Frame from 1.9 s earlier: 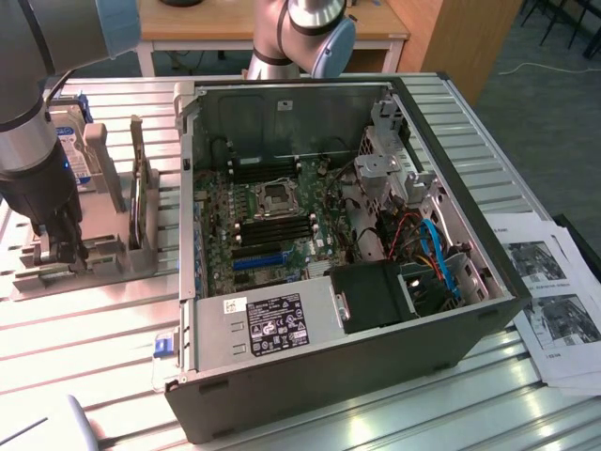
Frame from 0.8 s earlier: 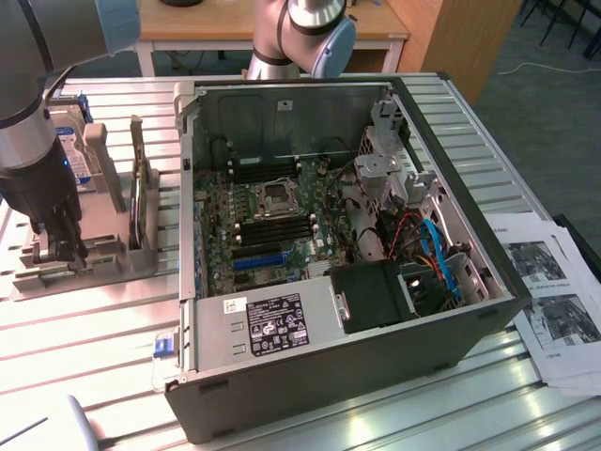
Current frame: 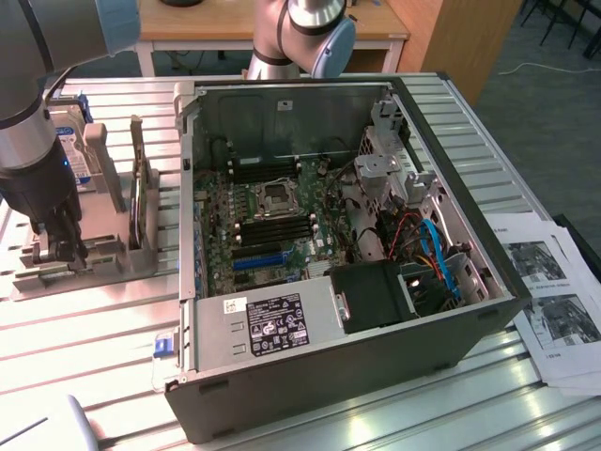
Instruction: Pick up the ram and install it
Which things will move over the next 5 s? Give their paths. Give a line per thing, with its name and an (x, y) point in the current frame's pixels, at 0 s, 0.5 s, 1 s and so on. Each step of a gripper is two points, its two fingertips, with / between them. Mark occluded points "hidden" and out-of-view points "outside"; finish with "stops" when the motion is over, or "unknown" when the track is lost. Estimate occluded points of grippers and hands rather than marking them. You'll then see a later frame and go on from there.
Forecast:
green RAM stick: (66, 268) (66, 268) (66, 268) (66, 268) (66, 267) (64, 264) (61, 261) (57, 256) (54, 250) (50, 243) (46, 234)
black robot gripper: (79, 270)/(81, 258) (78, 268)/(80, 260) (78, 267)/(79, 261) (78, 266)/(79, 262) (78, 265)/(79, 261) (76, 262)/(77, 259) (73, 258)/(74, 254) (69, 253)/(70, 249) (66, 246)/(67, 242) (62, 238)/(63, 234) (57, 229)/(58, 226)

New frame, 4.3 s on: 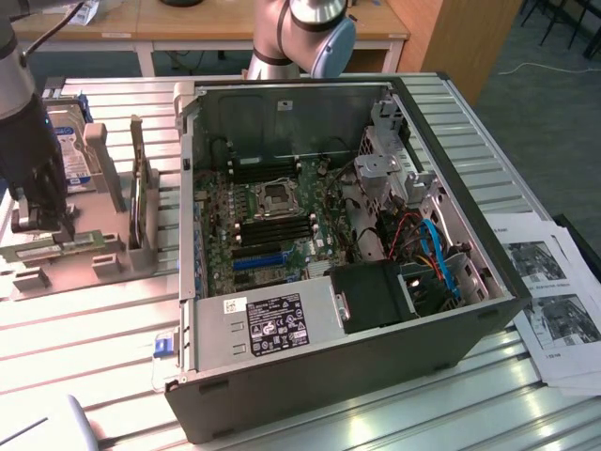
green RAM stick: (52, 246) (47, 237) (43, 228) (39, 220) (35, 212) (31, 204) (26, 195) (21, 186) (16, 178) (13, 171) (10, 167)
black robot gripper: (64, 241)/(65, 238) (59, 233)/(60, 229) (54, 224)/(55, 221) (49, 216)/(51, 212) (44, 207)/(46, 204) (39, 199)/(41, 195) (34, 190)/(36, 187) (29, 182)/(31, 178) (25, 173)/(26, 169) (21, 165)/(22, 161) (17, 160)/(19, 156)

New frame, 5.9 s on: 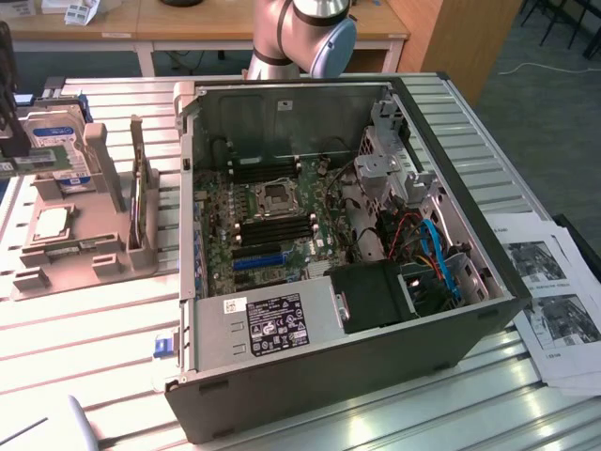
green RAM stick: (8, 163) (12, 163) (17, 162) (23, 161) (28, 161) (35, 161) (42, 160) (48, 160) (54, 159) (60, 159) (67, 158)
black robot gripper: (15, 156)/(17, 152) (20, 156)/(22, 152) (25, 156)/(27, 152) (32, 155)/(33, 151) (38, 155)/(39, 151) (46, 154)/(48, 151) (54, 154)/(56, 150) (61, 153)/(63, 150) (69, 153)/(70, 149) (77, 152)/(78, 149) (85, 151)/(85, 148)

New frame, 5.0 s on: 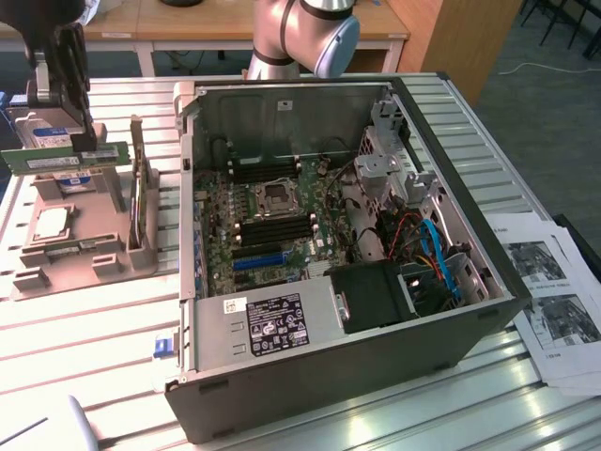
green RAM stick: (67, 158) (73, 157) (76, 156) (77, 155) (76, 152) (77, 150) (81, 150) (89, 150) (97, 149) (105, 148) (114, 147)
black robot gripper: (85, 151)/(85, 148) (92, 151)/(93, 147) (95, 150)/(96, 146) (96, 148)/(97, 145) (94, 145)/(95, 141) (95, 143)/(96, 140) (99, 143)/(100, 139) (107, 142)/(108, 138) (115, 142)/(116, 138) (123, 141)/(124, 137) (131, 141)/(132, 137)

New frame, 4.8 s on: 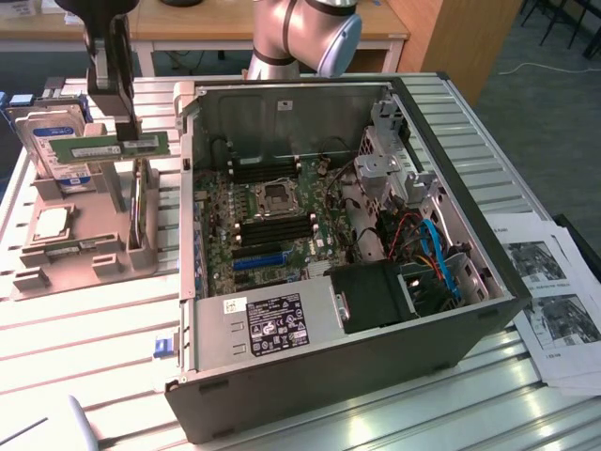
green RAM stick: (110, 148) (119, 147) (131, 146) (144, 146) (154, 144) (168, 143) (180, 142) (192, 141) (208, 140) (223, 139) (238, 138)
black robot gripper: (128, 141)/(129, 137) (136, 140)/(137, 137) (148, 139)/(149, 136) (161, 138)/(161, 134) (171, 138)/(172, 134) (185, 137)/(186, 133) (197, 136)/(198, 132) (209, 135)/(209, 132) (226, 134)/(226, 130) (241, 133)/(241, 129) (255, 132)/(255, 128)

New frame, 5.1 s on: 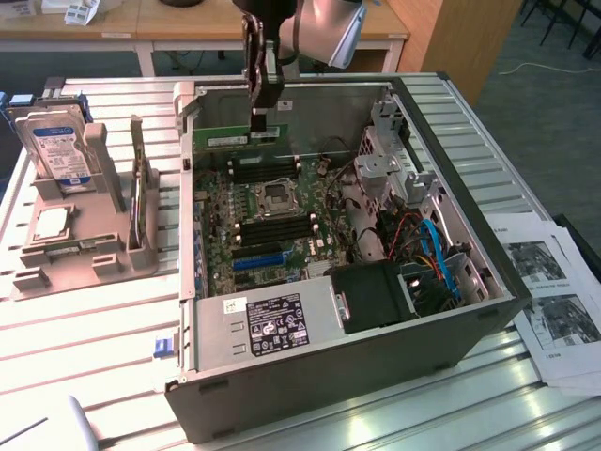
green RAM stick: (240, 138) (251, 138) (261, 137) (265, 142) (268, 147) (269, 150) (269, 153) (269, 155) stops
black robot gripper: (258, 132)/(258, 128) (268, 131)/(268, 127) (279, 130)/(279, 126) (283, 134)/(283, 130) (286, 140)/(286, 136) (286, 143)/(286, 139) (286, 146)/(286, 142) (286, 148)/(286, 145) stops

